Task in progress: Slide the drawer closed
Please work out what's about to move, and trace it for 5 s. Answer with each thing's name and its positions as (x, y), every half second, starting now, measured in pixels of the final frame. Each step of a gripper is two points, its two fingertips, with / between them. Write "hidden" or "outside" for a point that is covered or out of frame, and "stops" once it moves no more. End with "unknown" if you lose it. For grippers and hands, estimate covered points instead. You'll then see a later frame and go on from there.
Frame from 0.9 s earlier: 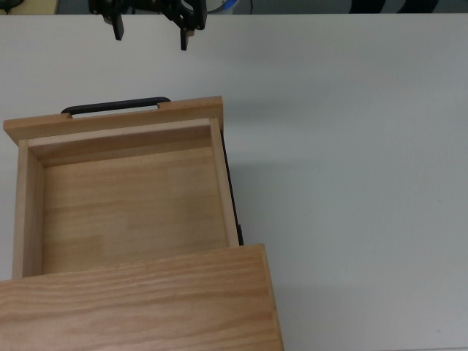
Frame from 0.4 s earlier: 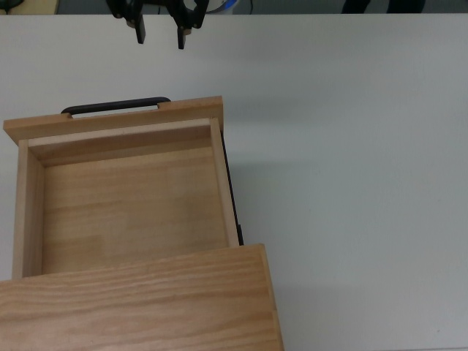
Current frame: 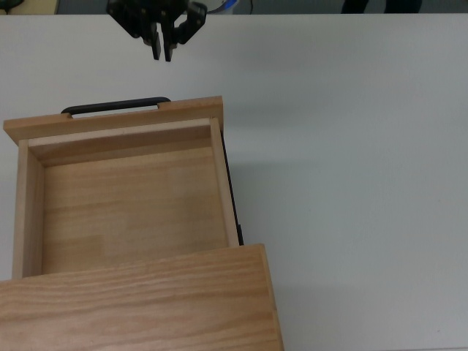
wooden drawer with black handle: (124, 195) (124, 196) (126, 230) (129, 302) (131, 337) (131, 342) stops
gripper: (160, 59)/(169, 60) (158, 99)/(159, 99) (155, 131)/(155, 131) (150, 201)/(150, 201) (152, 241)/(153, 241) (159, 212)/(159, 212) (170, 86)/(171, 86) (160, 29)/(182, 32) (143, 21)/(198, 29) (148, 25)/(208, 33) (149, 26)/(209, 33)

